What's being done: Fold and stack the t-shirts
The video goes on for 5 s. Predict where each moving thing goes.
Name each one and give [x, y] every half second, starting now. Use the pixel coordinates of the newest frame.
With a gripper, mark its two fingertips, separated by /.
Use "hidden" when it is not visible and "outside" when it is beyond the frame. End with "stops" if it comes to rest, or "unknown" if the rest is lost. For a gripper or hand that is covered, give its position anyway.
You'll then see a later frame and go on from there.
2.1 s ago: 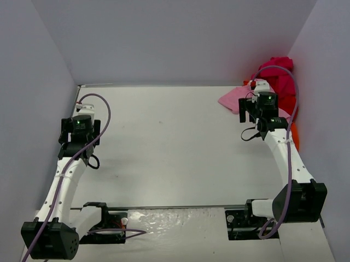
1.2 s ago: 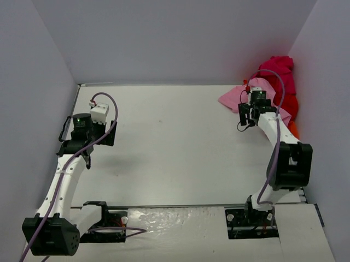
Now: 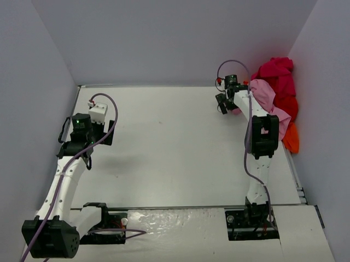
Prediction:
light pink t-shirt: [258, 105] [258, 105] [258, 105] [260, 106] [251, 108] [206, 122] [186, 150] stops
robot's left gripper: [89, 130]/[109, 134] [89, 131]/[109, 135] [89, 132]/[109, 136] [89, 134]/[109, 137] [89, 133]/[109, 137] [88, 134]/[108, 138] [89, 131]/[108, 135] [123, 131]/[137, 142] [102, 129]/[120, 135] [89, 129]/[108, 132] [82, 130]/[101, 132]
robot's right gripper: [227, 112]/[239, 107] [233, 116]/[235, 115] [230, 115]/[238, 111] [233, 109]/[233, 109] [237, 76]/[237, 76] [195, 104]/[195, 104] [197, 119]/[210, 104] [201, 134]/[212, 120] [175, 161]/[179, 144] [166, 154]/[166, 152] [156, 148]/[156, 148]

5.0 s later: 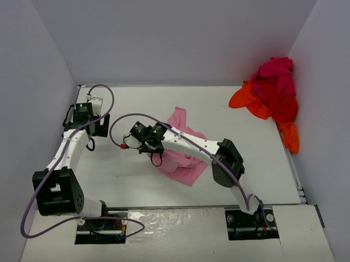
light pink t-shirt: [185, 151] [167, 148] [203, 136] [213, 133] [213, 134] [213, 134] [213, 134] [203, 133] [157, 129] [164, 136] [191, 149]
robot's left gripper: [82, 130]/[102, 132] [79, 133]/[98, 134] [83, 132]/[102, 133] [87, 132]/[105, 134] [86, 132]/[104, 135] [85, 135]/[103, 138] [84, 137]/[102, 141] [83, 133]/[101, 136] [87, 124]/[106, 127] [106, 125]/[122, 131] [123, 122]/[137, 130]
robot's right gripper: [157, 149]/[157, 149] [161, 112]/[161, 112] [223, 97]/[223, 97] [226, 132]/[234, 114] [203, 111]/[209, 100] [197, 114]/[199, 108] [197, 110]/[197, 110] [188, 109]/[188, 109] [168, 86]/[168, 86] [211, 91]/[211, 91] [203, 90]/[203, 90]

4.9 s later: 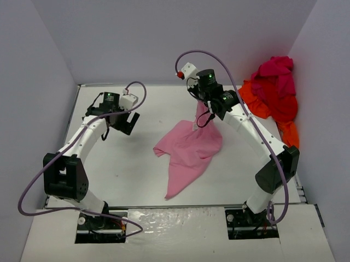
light pink t-shirt: [191, 149] [191, 149] [191, 149] [191, 149] [190, 148] [168, 116] [122, 118] [114, 115] [143, 122] [168, 134] [168, 134]
robot's left gripper: [116, 123]/[131, 131] [147, 131]/[157, 142] [161, 139]/[169, 150] [173, 139]/[180, 152] [179, 146]/[180, 147] [151, 106]/[151, 106] [76, 88]/[76, 88] [70, 82]/[70, 82] [127, 72]/[127, 72] [178, 113]/[183, 124] [134, 78]/[146, 89]
robot's right gripper: [204, 90]/[204, 90] [205, 88]/[205, 88] [206, 87]/[206, 87] [211, 89]/[211, 89] [212, 90]/[212, 90] [214, 81]/[214, 81] [162, 112]/[162, 112] [168, 128]/[168, 128] [182, 150]/[182, 150] [200, 154]/[205, 139] [199, 126]/[204, 116]

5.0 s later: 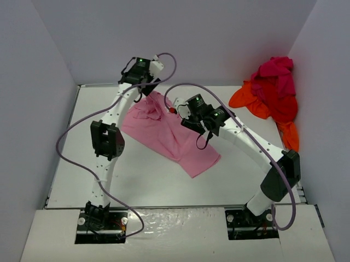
light pink t-shirt: [168, 134] [165, 134] [165, 134] [165, 134] [167, 131] [170, 126] [179, 129] [184, 129] [184, 129] [184, 129] [176, 132]
robot's left gripper: [134, 78]/[145, 89] [117, 91]/[129, 100] [122, 114]/[128, 119] [131, 126]/[132, 127] [134, 129]/[134, 129] [130, 141]/[130, 141] [132, 135]/[135, 138] [129, 141]/[132, 146] [129, 144]/[132, 151] [132, 142]/[132, 144] [120, 147]/[120, 147]
robot's right gripper: [199, 126]/[204, 116] [177, 133]/[178, 127] [176, 137]/[177, 136] [179, 140]/[179, 140] [192, 144]/[192, 144] [217, 137]/[217, 137] [221, 135]/[224, 128] [214, 127]/[221, 120] [217, 117]/[226, 109] [219, 121]/[229, 113] [217, 150]/[223, 139]

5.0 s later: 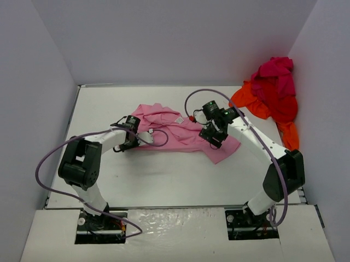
light pink t-shirt: [177, 132] [170, 136] [164, 139] [159, 139] [159, 139] [159, 139] [152, 128] [135, 114] [143, 129] [150, 121] [142, 103]
robot's left gripper: [123, 147]/[123, 147] [114, 146]/[114, 146] [107, 146]/[107, 146] [104, 141]/[104, 141] [105, 141]/[105, 141] [105, 142]/[105, 142] [101, 125]/[101, 125] [58, 83]/[58, 83] [65, 88]/[65, 88] [67, 86]/[67, 86] outside
robot's right gripper: [218, 144]/[225, 134] [222, 160]/[226, 150] [233, 152]/[236, 142] [229, 165]/[231, 155] [216, 171]/[216, 161] [219, 168]/[219, 168] [212, 127]/[212, 127] [240, 71]/[240, 71] [243, 70]/[243, 70] [240, 72]/[240, 72] [294, 50]/[294, 50]

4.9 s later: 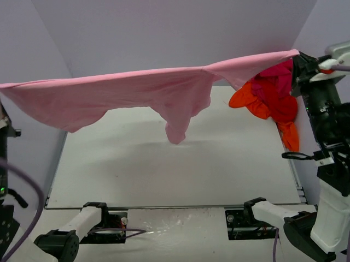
light pink t-shirt: [141, 93] [145, 168] [153, 174] [160, 156] [161, 145] [157, 143] [156, 146] [155, 150] stops
robot's left gripper: [1, 79]/[1, 79] outside [55, 102]/[55, 102] [105, 110]/[105, 110] [98, 107]/[98, 107] [98, 103]/[98, 103] [98, 107]/[98, 107] [98, 129]/[98, 129] [93, 131]/[93, 131] [88, 131]/[94, 135] [86, 117]/[86, 117]
robot's right gripper: [291, 49]/[291, 49] [312, 88]/[312, 88] [282, 77]/[282, 77] [226, 85]/[226, 85] [211, 95]/[211, 95] [210, 93]/[210, 93] [206, 103]/[206, 103] [207, 133]/[207, 133] [210, 123]/[210, 123] [211, 147]/[213, 140] [205, 123]/[205, 123]

